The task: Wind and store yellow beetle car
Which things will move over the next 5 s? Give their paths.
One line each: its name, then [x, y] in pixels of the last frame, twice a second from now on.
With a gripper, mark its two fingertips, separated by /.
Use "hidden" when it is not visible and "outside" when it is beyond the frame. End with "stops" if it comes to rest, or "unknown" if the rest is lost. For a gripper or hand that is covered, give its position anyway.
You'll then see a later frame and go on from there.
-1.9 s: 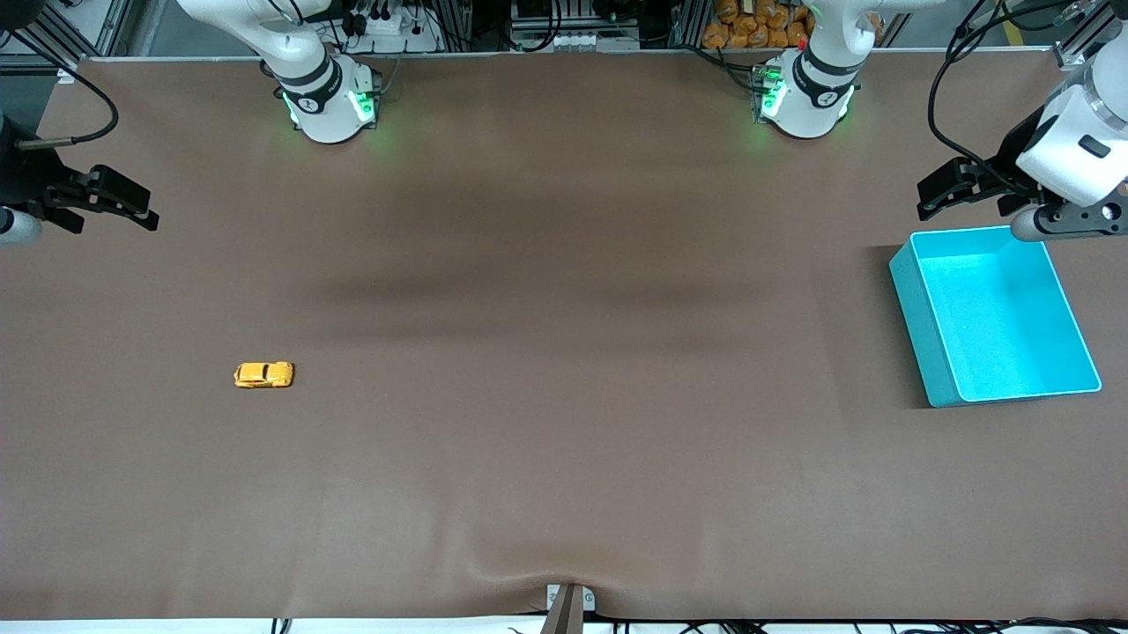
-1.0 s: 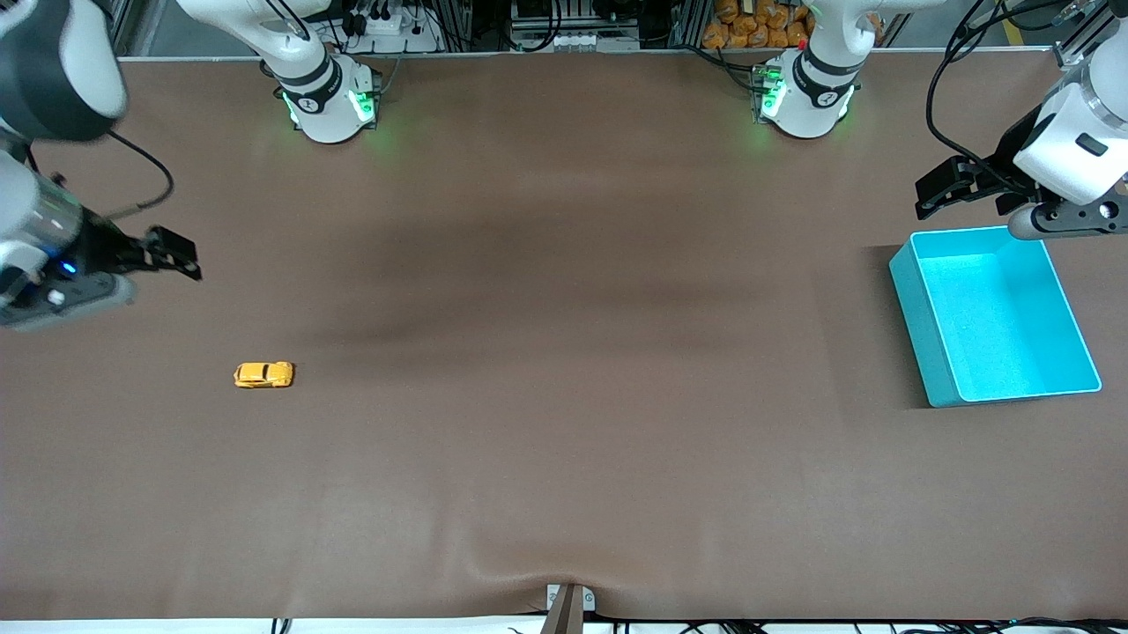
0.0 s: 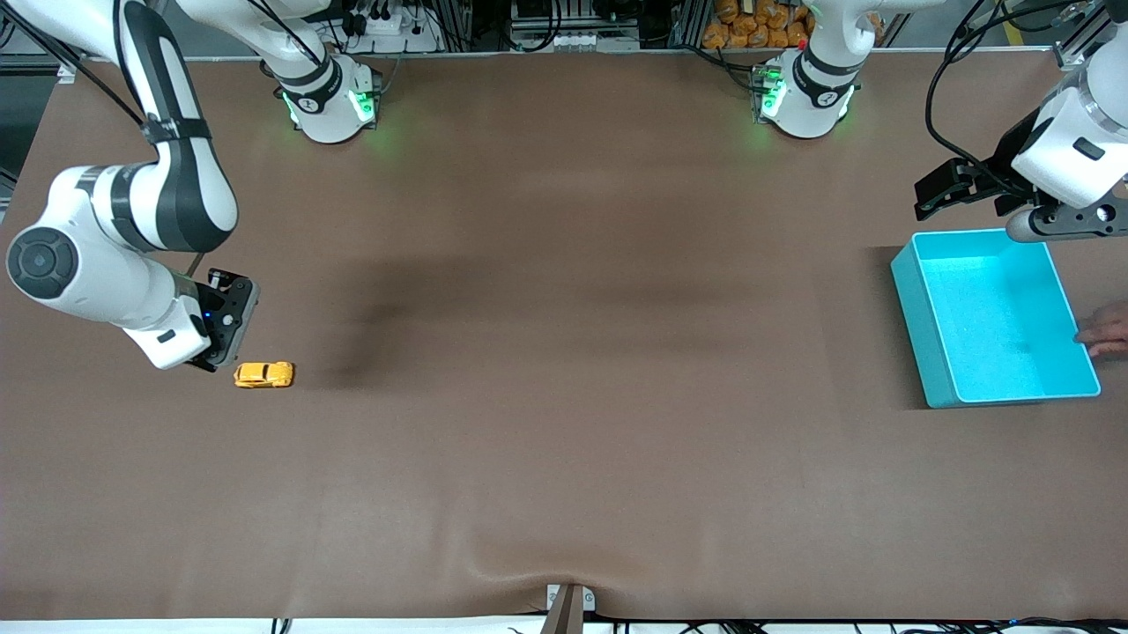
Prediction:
yellow toy beetle car: [264, 373] [264, 373] [264, 373] [264, 373] [264, 373] [264, 373] [262, 372] [257, 372] [245, 372] [229, 372] [209, 372]
robot's left gripper: [921, 215]/[994, 210] [919, 215]/[992, 210] [916, 216]/[989, 211] [915, 216]/[987, 211] [912, 221]/[984, 216] [921, 232]/[992, 225] [917, 233]/[988, 227] [907, 231]/[979, 226] [900, 232]/[971, 227] stops
robot's right gripper: [231, 354]/[250, 303] [242, 363]/[252, 313] [244, 377]/[244, 331] [241, 386]/[242, 343] [249, 386]/[250, 347] [254, 382]/[255, 350] [255, 380]/[256, 359] [248, 379]/[250, 359] [237, 380]/[239, 359] [217, 380]/[219, 359] [198, 381]/[201, 359]

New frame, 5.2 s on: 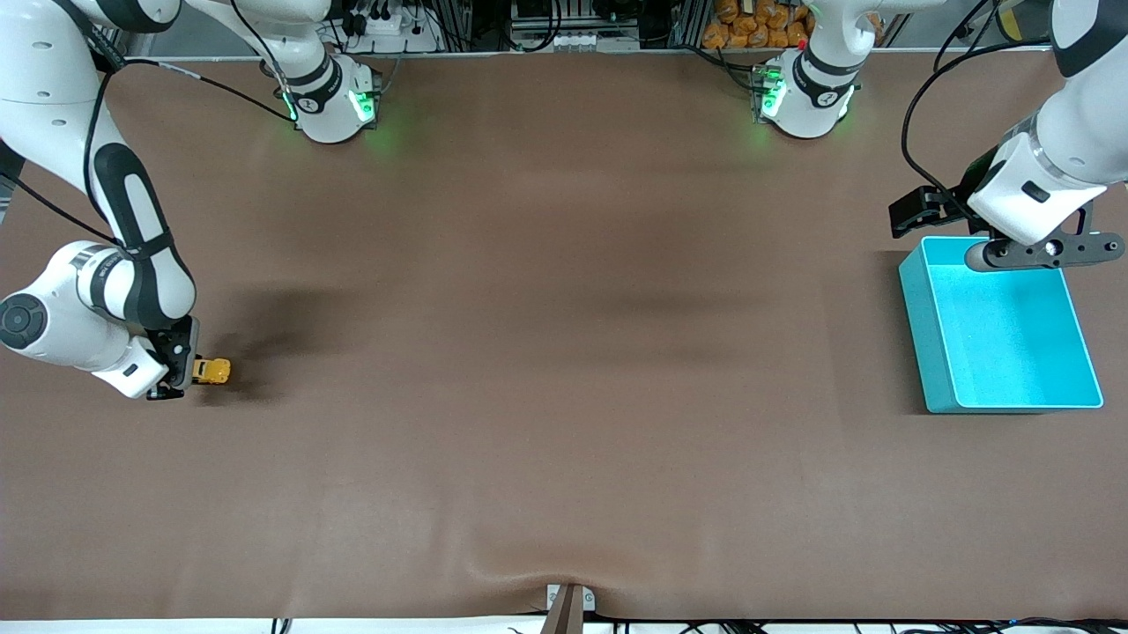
yellow toy beetle car: [201, 372] [218, 372] [340, 370] [509, 362] [625, 350] [646, 348] [653, 348] stops
robot's left gripper: [897, 232]/[967, 227] [896, 233]/[966, 228] [895, 233]/[965, 229] [893, 235]/[962, 231] [869, 245]/[936, 237] [864, 269]/[925, 254] [783, 295]/[832, 272] [743, 308]/[784, 276] [708, 326]/[736, 286] [676, 336]/[691, 292] [677, 344]/[680, 299]
robot's right gripper: [191, 381]/[194, 358] [186, 385]/[190, 352] [159, 392]/[164, 345] [153, 386]/[160, 338] [152, 378]/[158, 331] [146, 368]/[157, 321] [149, 370]/[180, 323] [115, 336]/[172, 300] [66, 321]/[134, 295] [88, 299]/[159, 294] [50, 278]/[122, 277]

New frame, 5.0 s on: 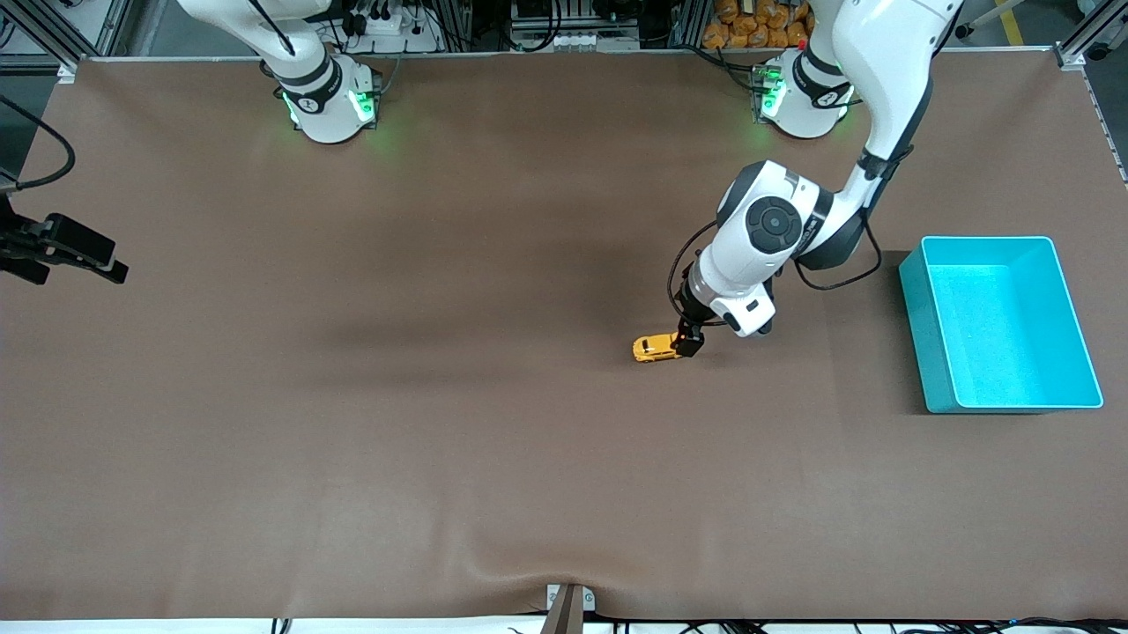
yellow toy beetle car: [661, 347] [661, 347] [661, 347] [675, 354] [691, 362] [706, 370] [837, 391] [932, 384] [1003, 348] [1027, 334] [1012, 335]
robot's left gripper: [676, 345]/[679, 300] [667, 350]/[668, 307] [665, 362]/[666, 319] [659, 358]/[661, 328] [658, 364]/[660, 342] [702, 382]/[706, 359] [828, 403]/[837, 380] [922, 393]/[940, 374] [984, 353]/[1010, 341] [1017, 331]/[1045, 328] [999, 333]/[1024, 333]
robot's right gripper: [51, 278]/[123, 276] [99, 253]/[164, 250] [108, 243]/[172, 239] [109, 242]/[172, 240] [115, 243]/[178, 239] [121, 239]/[186, 233] [111, 239]/[176, 234] [98, 239]/[161, 237] [104, 244]/[167, 242] stops

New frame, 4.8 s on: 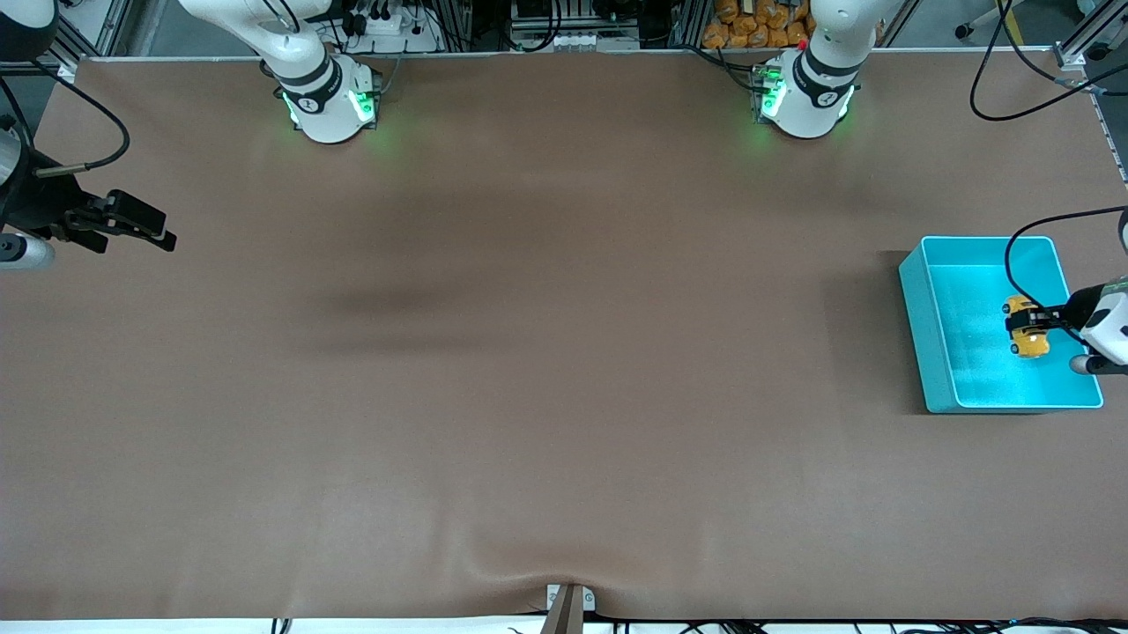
yellow toy beetle car: [1026, 328] [990, 348] [983, 351] [977, 354] stops
robot's left gripper: [1011, 326]/[1037, 325] [976, 347]/[1000, 347] [963, 355]/[986, 355] [963, 357]/[999, 357] [998, 357]/[1050, 357] [986, 342]/[1047, 341] [936, 301]/[1001, 296] [943, 229]/[1015, 223] [953, 195]/[1027, 190] [951, 182]/[1026, 177] [944, 182]/[1020, 178]
robot's right gripper: [109, 247]/[171, 244] [119, 246]/[182, 243] [134, 251]/[197, 246] [135, 251]/[197, 246] [126, 254]/[190, 249] [112, 252]/[177, 247] [94, 232]/[162, 228] [72, 212]/[141, 206] [77, 212]/[147, 204] [27, 202]/[98, 200] [30, 203]/[100, 201]

